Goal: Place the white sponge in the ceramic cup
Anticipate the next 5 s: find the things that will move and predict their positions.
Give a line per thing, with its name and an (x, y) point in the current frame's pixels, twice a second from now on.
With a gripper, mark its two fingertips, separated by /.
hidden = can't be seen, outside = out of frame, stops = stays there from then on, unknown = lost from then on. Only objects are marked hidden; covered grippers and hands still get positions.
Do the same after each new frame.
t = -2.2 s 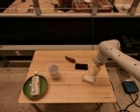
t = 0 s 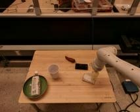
robot's right gripper: (91, 79)/(89, 65) (89, 81)/(87, 69) (88, 83)/(86, 71) (86, 80)/(84, 72) (81, 69)/(80, 67) (80, 61)/(79, 57) (88, 70)/(86, 58) (89, 81)/(88, 68) (90, 83)/(89, 71) (90, 84)/(89, 71) (88, 82)/(87, 73)

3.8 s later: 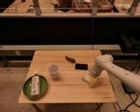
white sponge: (88, 79) (88, 79) (88, 78) (86, 75) (78, 67) (66, 63) (56, 66) (51, 67) (52, 66) (52, 67) (52, 67)
robot's right gripper: (90, 83)/(88, 71) (90, 83)/(89, 71) (89, 84)/(88, 72) (87, 77)/(86, 71) (79, 66)/(79, 63) (65, 62)/(65, 61) (55, 64)/(55, 63) (52, 68)/(50, 61) (54, 70)/(50, 56) stops

